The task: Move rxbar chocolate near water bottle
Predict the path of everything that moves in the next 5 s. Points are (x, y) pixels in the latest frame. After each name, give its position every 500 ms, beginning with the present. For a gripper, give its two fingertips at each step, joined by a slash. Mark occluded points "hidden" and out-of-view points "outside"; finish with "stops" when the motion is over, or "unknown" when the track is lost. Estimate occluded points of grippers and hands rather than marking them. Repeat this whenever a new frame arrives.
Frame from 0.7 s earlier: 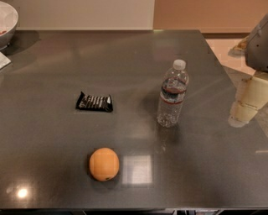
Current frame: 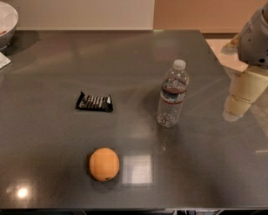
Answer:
robot gripper: (229, 117)/(225, 50) (210, 104)/(205, 43) (193, 95)/(187, 38) (174, 93)/(168, 37) (152, 98)/(147, 43) (132, 107)/(130, 54) (116, 113)/(117, 63) (104, 117)/(106, 70) (98, 121)/(99, 76) (93, 122)/(95, 81) (94, 119)/(96, 89)

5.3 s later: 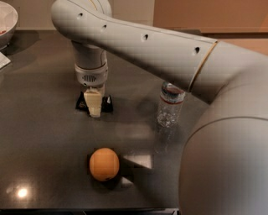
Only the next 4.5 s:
black chocolate rxbar: (95, 103) (99, 101) (103, 100) (114, 95) (121, 93) (129, 91) (135, 89) (141, 87) (146, 85) (147, 94)
robot gripper: (95, 115)/(98, 95) (100, 110)/(102, 95) (105, 105)/(106, 94) (116, 100)/(117, 90) (122, 94)/(123, 88) (130, 92)/(131, 85) (137, 90)/(137, 83) (143, 88)/(143, 82) (148, 86)/(149, 79) (151, 87)/(151, 73)

